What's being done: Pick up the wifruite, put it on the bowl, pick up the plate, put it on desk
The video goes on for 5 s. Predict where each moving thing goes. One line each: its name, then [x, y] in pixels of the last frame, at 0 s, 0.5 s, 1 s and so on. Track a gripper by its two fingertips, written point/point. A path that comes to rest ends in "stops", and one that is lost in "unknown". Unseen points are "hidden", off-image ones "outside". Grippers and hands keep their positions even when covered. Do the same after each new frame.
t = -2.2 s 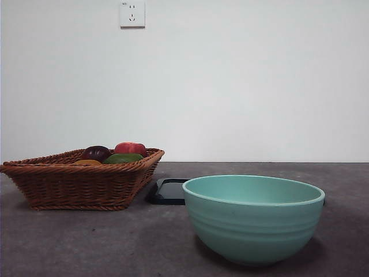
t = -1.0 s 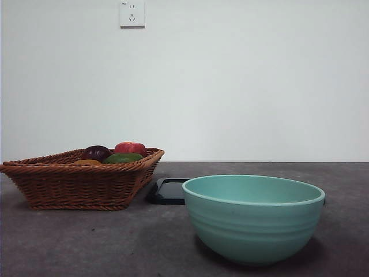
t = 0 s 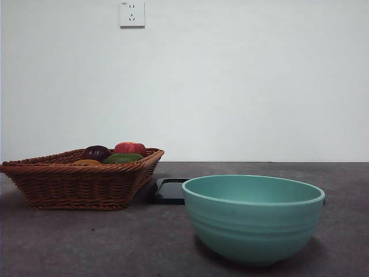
orange fruit: [86, 175] [86, 175] [86, 175] [86, 175] [86, 175] [86, 175] [85, 175] [83, 166] [86, 119] [132, 66] [201, 83]
left gripper: outside outside [19, 9]/[55, 0] [19, 29]/[61, 0] [35, 78]/[90, 52] [48, 133]/[103, 120] [59, 177]/[108, 176] [65, 171]/[102, 171] [70, 126]/[114, 128] [113, 78]/[169, 77] [178, 101]/[243, 97]

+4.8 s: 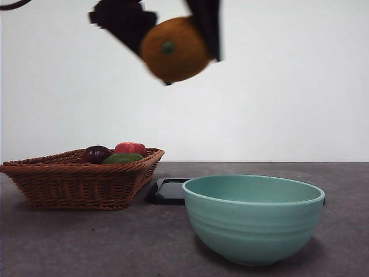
orange fruit: [176, 50] [232, 125] [246, 190] [245, 214] [251, 219] stops
left gripper: [155, 69]/[219, 61] [206, 140]/[272, 142] [219, 198]/[282, 209] [215, 219]/[281, 224] [216, 203]/[313, 203] outside outside outside outside outside outside

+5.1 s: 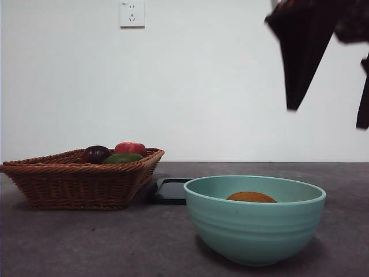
orange fruit: [251, 219] [251, 219] [251, 219] [244, 195] [228, 158] [224, 157] hidden hidden hidden hidden hidden
teal bowl: [255, 219] [255, 219] [255, 218] [246, 194] [228, 157] [223, 161] [225, 173] stops
right gripper: [292, 110]/[362, 128] [284, 190]/[354, 193] [296, 210]/[324, 208] [285, 185]/[292, 183] [261, 147]/[266, 146] [251, 141]/[266, 141] [250, 125]/[290, 127] outside outside outside outside

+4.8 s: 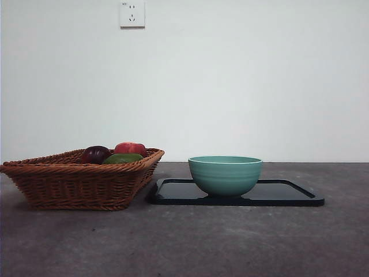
orange fruit: hidden hidden hidden hidden hidden hidden hidden [216, 132] [193, 84] [103, 23] [24, 81]
left gripper: outside outside [124, 21]/[179, 15] [183, 95]/[240, 87] [201, 139]/[254, 138] [203, 164]/[253, 163] [210, 172]/[242, 173] [204, 139]/[235, 141] [179, 79]/[210, 80] [86, 13]/[124, 15] [7, 65]/[48, 77]

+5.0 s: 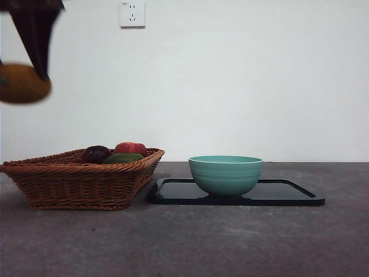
orange fruit: [21, 84] [78, 149] [80, 171] [84, 176] stops
teal bowl: [225, 175] [225, 175] [225, 175] [225, 175] [225, 175] [225, 175] [225, 175] [225, 175] [225, 175] [225, 175] [229, 166]
left gripper: [3, 67]/[45, 80] [62, 145]/[98, 147] [65, 168]/[98, 168] [61, 151]/[117, 146] [33, 14]/[89, 0] outside outside outside outside outside outside
right gripper: outside outside outside outside outside outside outside [239, 98]/[302, 117] [230, 124]/[284, 139] [235, 164]/[271, 171] [261, 161]/[266, 162]

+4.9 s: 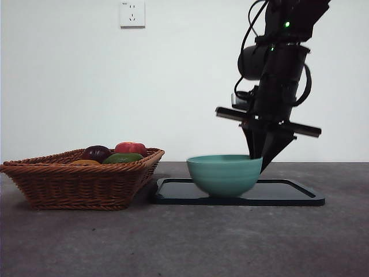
teal bowl: [225, 175] [244, 130] [236, 168] [236, 208] [244, 218] stops
right gripper: [255, 172]/[259, 173] [284, 117]/[290, 118] [280, 158]/[287, 158] [280, 199]/[287, 199] [274, 191]/[317, 193] [290, 121]/[365, 132] outside outside outside outside outside

